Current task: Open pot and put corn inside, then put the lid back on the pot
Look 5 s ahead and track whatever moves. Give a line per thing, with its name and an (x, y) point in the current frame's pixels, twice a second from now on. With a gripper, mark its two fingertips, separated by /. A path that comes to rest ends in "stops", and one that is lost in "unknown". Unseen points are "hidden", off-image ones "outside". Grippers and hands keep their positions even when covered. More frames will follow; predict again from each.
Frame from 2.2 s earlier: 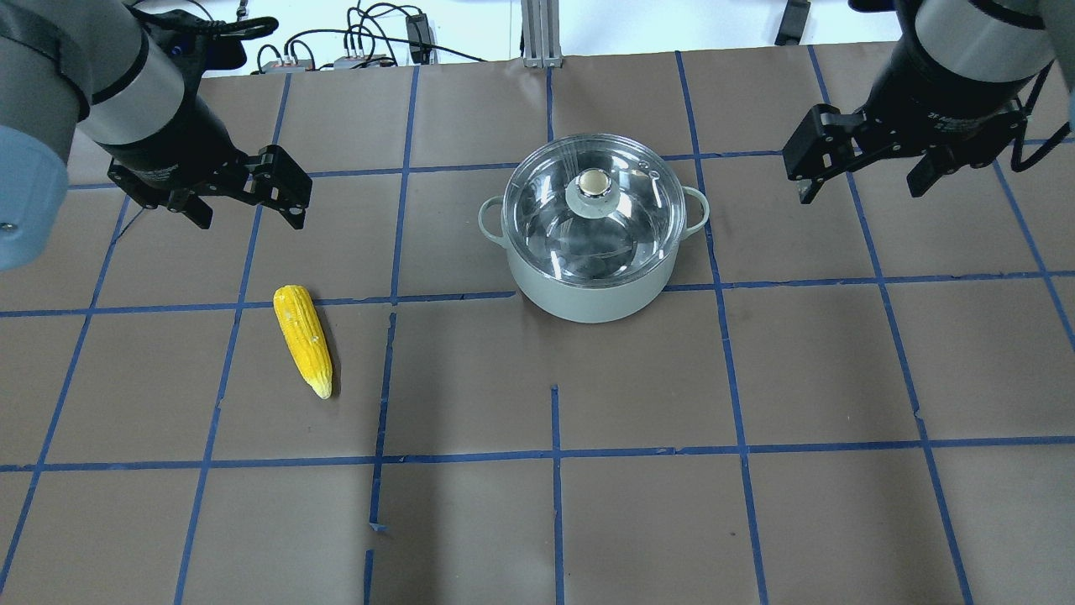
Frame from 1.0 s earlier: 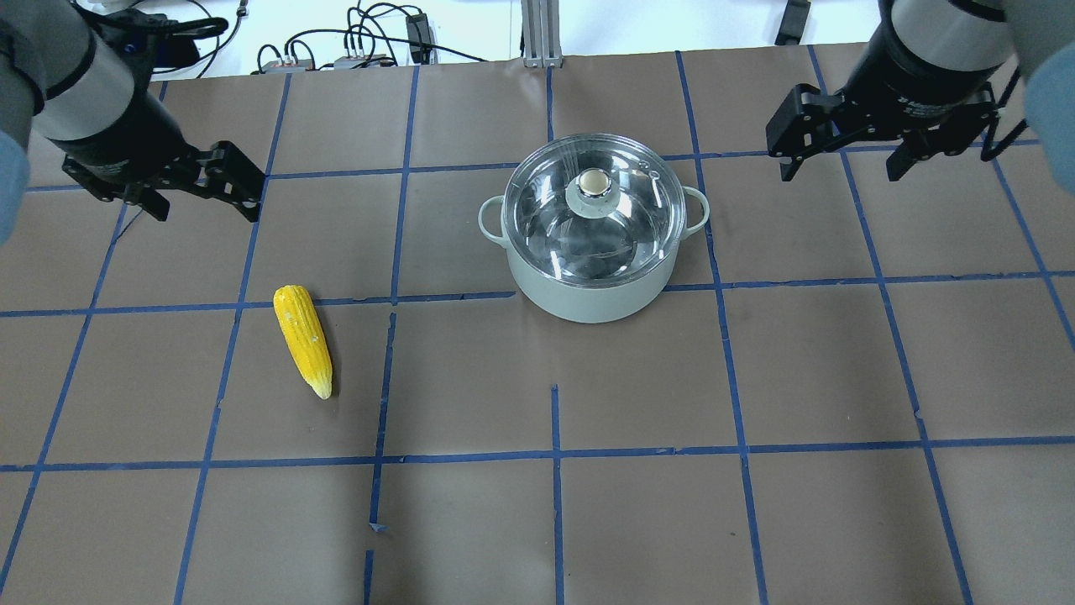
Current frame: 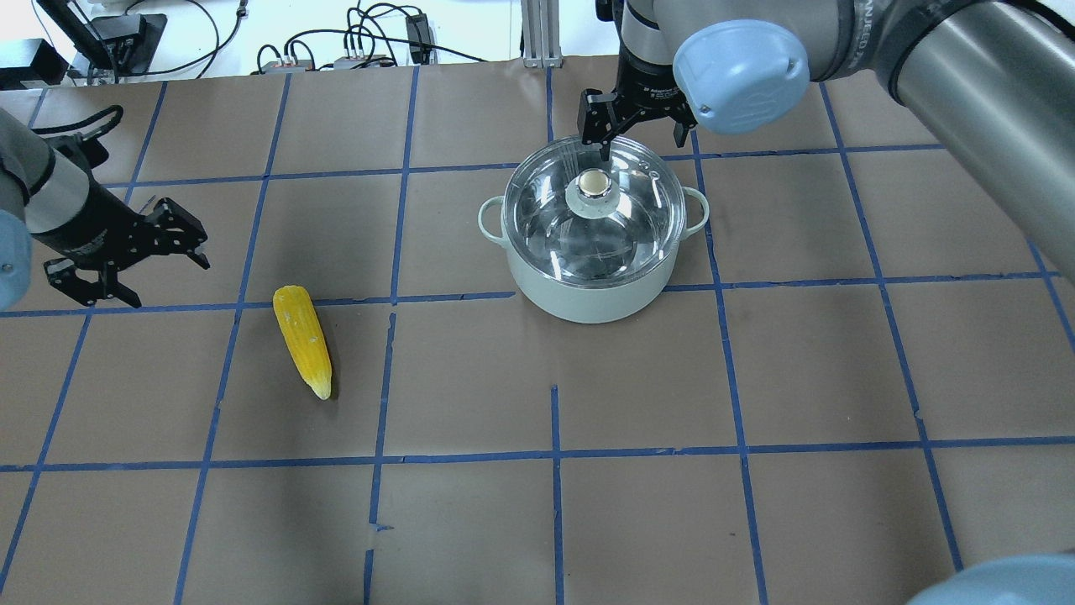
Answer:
yellow corn cob: (304, 341) (304, 341) (304, 341) (304, 341) (304, 341) (303, 338) (301, 334) (301, 326) (315, 296) (327, 272) (333, 266)
glass pot lid with knob: (593, 208) (593, 208) (593, 208) (593, 208) (593, 208) (593, 208) (593, 208) (593, 208) (596, 206) (599, 202) (615, 186)
robot's left gripper: (137, 295)/(201, 261) (212, 328)/(274, 292) (238, 333)/(296, 300) (251, 324)/(305, 292) (266, 328)/(318, 296) (287, 328)/(319, 307) (296, 317)/(307, 310) (279, 299)/(291, 292) (292, 255)/(305, 246) (305, 248)/(318, 239) (311, 245)/(323, 236)
robot's right gripper: (609, 153)/(677, 142) (602, 155)/(669, 144) (600, 153)/(667, 156) (578, 163)/(643, 165) (571, 175)/(634, 173) (567, 181)/(629, 176) (571, 186)/(632, 179) (577, 186)/(626, 180) (582, 186)/(618, 182) (580, 181)/(617, 177) (592, 155)/(632, 151)

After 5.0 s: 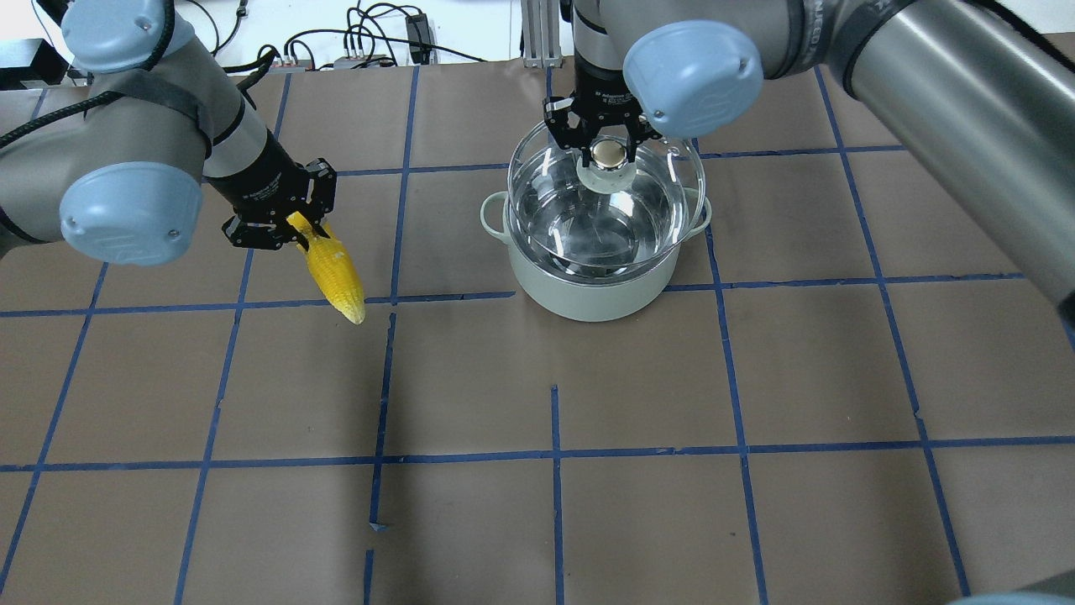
yellow corn cob: (331, 269) (360, 235) (415, 209) (469, 187) (532, 171) (565, 182) (577, 204) (579, 227) stops
glass pot lid with knob: (606, 190) (708, 141) (790, 159) (794, 238) (811, 280) (800, 292) (795, 288) (796, 273) (794, 241) (790, 216) (720, 182)
robot's left gripper: (310, 245)/(322, 236) (333, 219)/(344, 209) (390, 195)/(400, 183) (436, 175)/(446, 162) (500, 158)/(509, 145) (528, 175)/(541, 157) (524, 190)/(560, 138) (438, 167)/(490, 118) (295, 155)/(366, 116) (207, 163)/(293, 135) (214, 228)/(301, 210)
robot's right gripper: (590, 159)/(629, 156) (681, 102)/(730, 94) (770, 115)/(828, 107) (775, 197)/(832, 189) (793, 246)/(848, 240) (779, 266)/(829, 261) (776, 261)/(827, 255) (778, 242)/(828, 237) (783, 204)/(833, 199) (776, 185)/(823, 182) (703, 159)/(744, 155)

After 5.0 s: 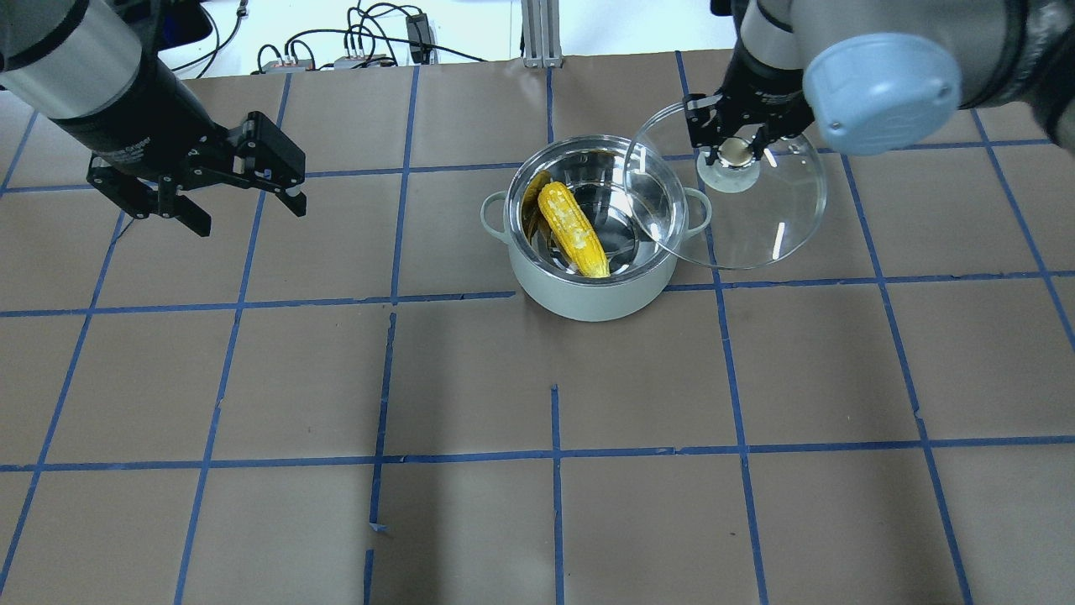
glass pot lid with knob: (726, 183) (660, 168) (629, 175) (609, 191) (600, 199) stops
robot's left gripper: (212, 226)/(299, 206) (221, 238)/(306, 224) (221, 242)/(306, 228) (226, 250)/(310, 236) (230, 259)/(314, 245) (228, 256)/(312, 242) (225, 240)/(309, 225) (224, 239)/(308, 222) (215, 243)/(300, 224) (194, 245)/(282, 225) (197, 238)/(285, 219)
robot's right gripper: (713, 159)/(754, 155) (646, 145)/(685, 140) (611, 144)/(647, 138) (590, 168)/(627, 162) (583, 178)/(619, 172) (574, 181)/(611, 177) (578, 181)/(615, 176) (580, 183)/(616, 179) (578, 184)/(615, 180) (580, 186)/(616, 182) (564, 170)/(627, 163)

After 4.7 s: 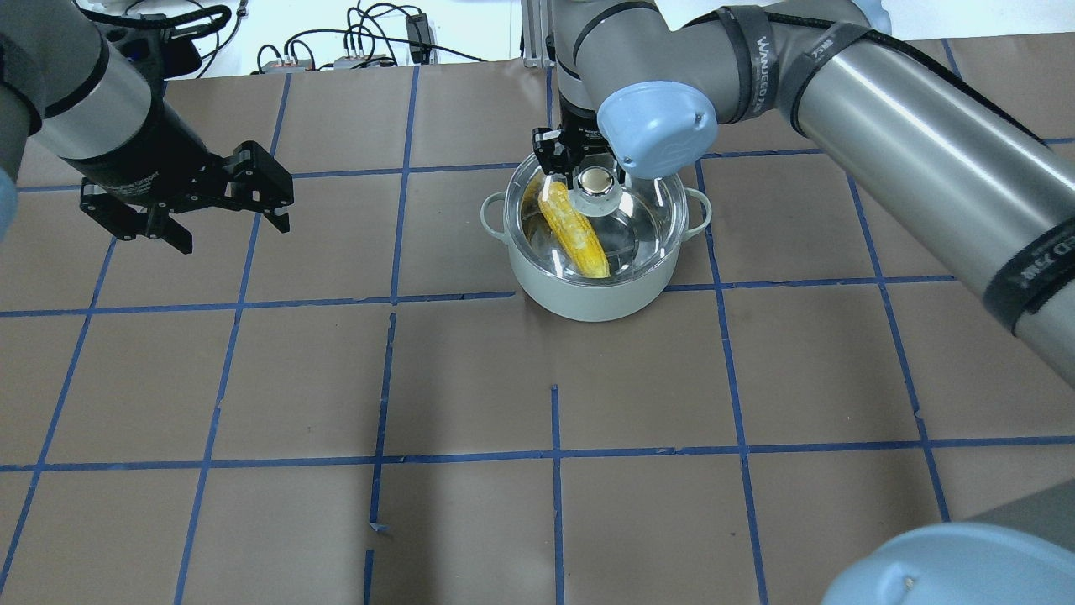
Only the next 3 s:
robot's left gripper: (195, 244)/(283, 225) (198, 237)/(285, 218) (207, 236)/(293, 216) (215, 238)/(301, 217) stops
robot's right gripper: (576, 183)/(617, 178) (566, 152)/(636, 145) (660, 97)/(739, 86) (750, 126)/(839, 120) (781, 181)/(877, 177) (784, 183)/(881, 180) (789, 182)/(887, 178)

